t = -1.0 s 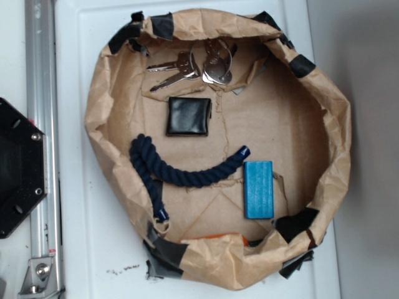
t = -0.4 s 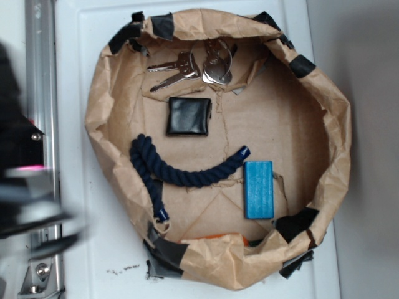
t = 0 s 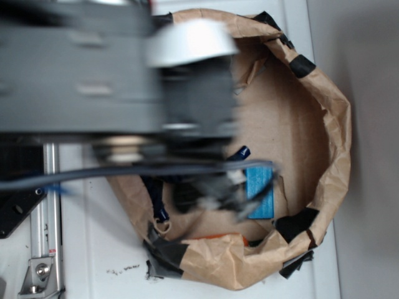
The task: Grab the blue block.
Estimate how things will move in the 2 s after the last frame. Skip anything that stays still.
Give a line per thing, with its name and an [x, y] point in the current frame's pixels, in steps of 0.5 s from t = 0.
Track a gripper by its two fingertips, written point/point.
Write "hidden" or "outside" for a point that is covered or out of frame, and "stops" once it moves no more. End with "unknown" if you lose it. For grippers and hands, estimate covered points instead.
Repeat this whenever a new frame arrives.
robot gripper: [203, 184]/[203, 140] [231, 193]/[232, 149] [259, 202]/[262, 159] [238, 206]/[257, 181] [214, 185]/[231, 163]

